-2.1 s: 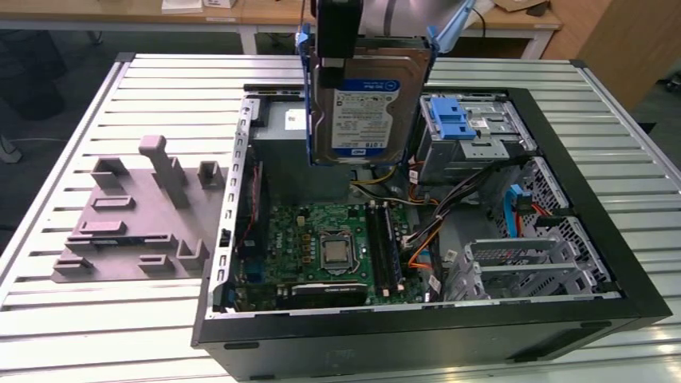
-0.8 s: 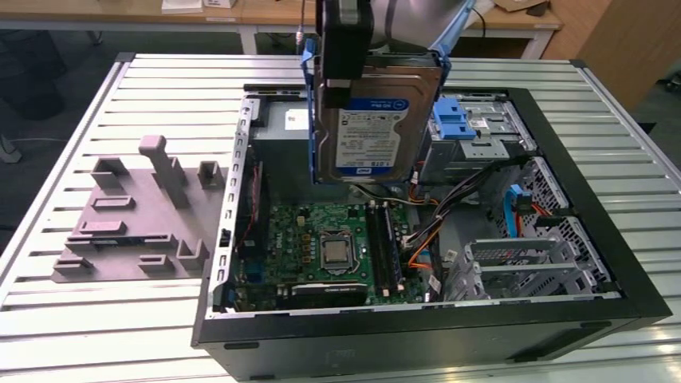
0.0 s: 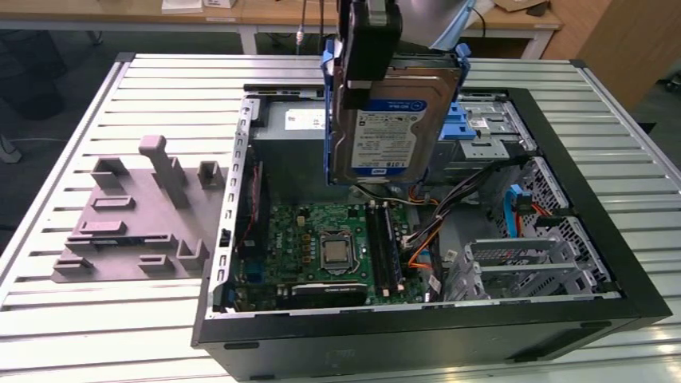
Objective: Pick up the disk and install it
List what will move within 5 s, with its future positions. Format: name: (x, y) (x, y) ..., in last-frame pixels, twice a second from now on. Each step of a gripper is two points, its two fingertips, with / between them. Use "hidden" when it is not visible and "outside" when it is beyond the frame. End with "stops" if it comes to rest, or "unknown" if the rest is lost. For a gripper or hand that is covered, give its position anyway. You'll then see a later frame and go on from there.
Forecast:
hard disk in blue caddy: (389, 121) (396, 127) (403, 134) (410, 140) (417, 146) (427, 156) (432, 168) (446, 173) (457, 176) (464, 177) (465, 178)
black robot gripper: (355, 107)/(355, 93) (363, 114)/(363, 99) (371, 121)/(370, 105) (379, 127)/(378, 112) (387, 134)/(385, 118) (396, 145)/(393, 129) (400, 157)/(397, 140) (414, 164)/(410, 146) (427, 166)/(423, 148) (434, 167)/(430, 149) (436, 168)/(431, 150)

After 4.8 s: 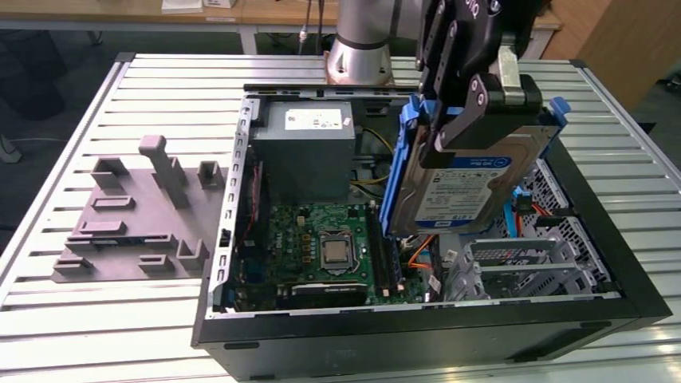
hard disk in blue caddy: (464, 177) (468, 180) (479, 182) (495, 184) (504, 188) (513, 192) (524, 195) (535, 198) (539, 198) stops
black robot gripper: (434, 167)/(430, 149) (438, 170)/(434, 152) (450, 173)/(445, 155) (468, 176)/(462, 157) (479, 180)/(472, 162) (490, 184)/(483, 166) (503, 188)/(496, 170) (516, 192)/(507, 174) (521, 192)/(512, 174) (522, 193)/(514, 174) (526, 193)/(518, 174)

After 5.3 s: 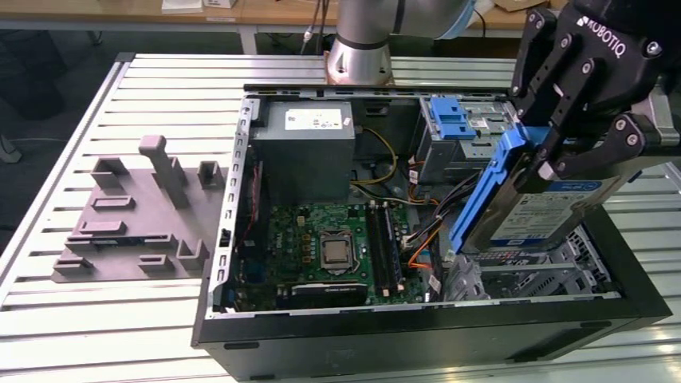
hard disk in blue caddy: (546, 198) (556, 199) (562, 200) (563, 203) (564, 206) (565, 209) (562, 209) (562, 210) (561, 210) (559, 212) (556, 214)
black robot gripper: (529, 193)/(520, 174) (540, 193)/(531, 175) (548, 195)/(539, 177) (551, 198)/(542, 180) (554, 202)/(545, 184) (556, 205)/(546, 186) (554, 206)/(544, 188) (553, 207)/(544, 189) (553, 208)/(543, 190) (551, 210)/(541, 192) (548, 213)/(539, 195)

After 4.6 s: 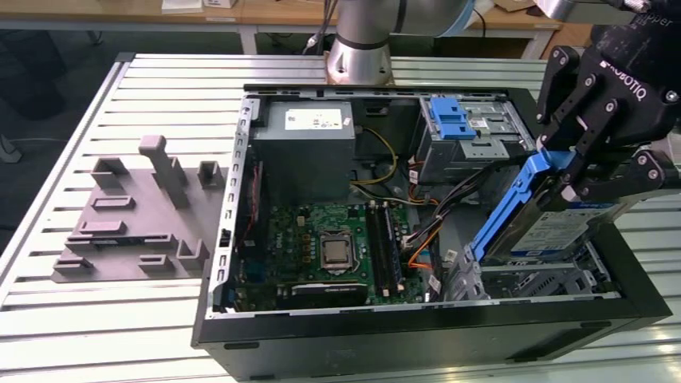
hard disk in blue caddy: (559, 213) (556, 215) (553, 217) (543, 229) (531, 243) (519, 258) (508, 273) stops
black robot gripper: (550, 211)/(541, 193) (548, 213)/(539, 195) (545, 215)/(537, 198) (543, 218)/(534, 200) (540, 220)/(531, 200) (537, 223)/(527, 201) (535, 225)/(524, 202) (529, 223)/(523, 209) (525, 223)/(522, 217) (524, 229)/(520, 222) (518, 235)/(515, 228)

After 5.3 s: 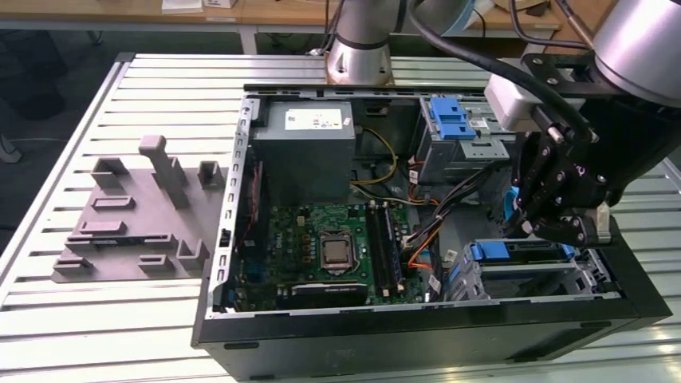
black robot gripper: (515, 238)/(512, 232) (515, 239)/(512, 232) (515, 239)/(512, 233) (522, 238)/(519, 232) (533, 237)/(529, 230) (547, 234)/(541, 224) (552, 230)/(544, 215) (552, 226)/(541, 206) (552, 228)/(539, 206) (551, 229)/(539, 207) (549, 230)/(540, 213)

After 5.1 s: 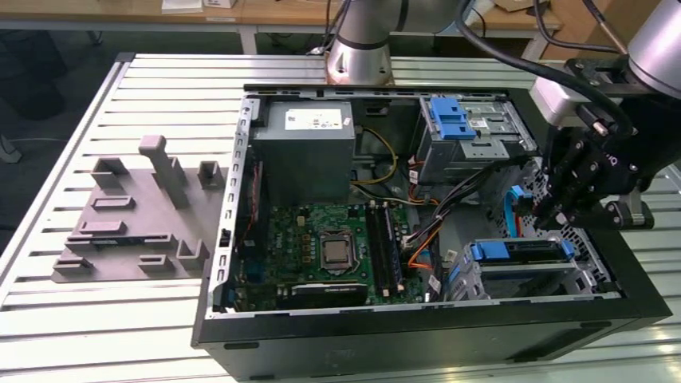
black power cable connector: (549, 221) (549, 221) (549, 222) (550, 224) (549, 228) (549, 231) (548, 234) (547, 238) stops
black robot gripper: (549, 230)/(541, 214) (547, 229)/(542, 218) (546, 230)/(543, 221) (547, 233)/(544, 223) (546, 236)/(543, 226) (545, 239)/(542, 229) (545, 241)/(541, 232) (544, 244)/(540, 235) stops

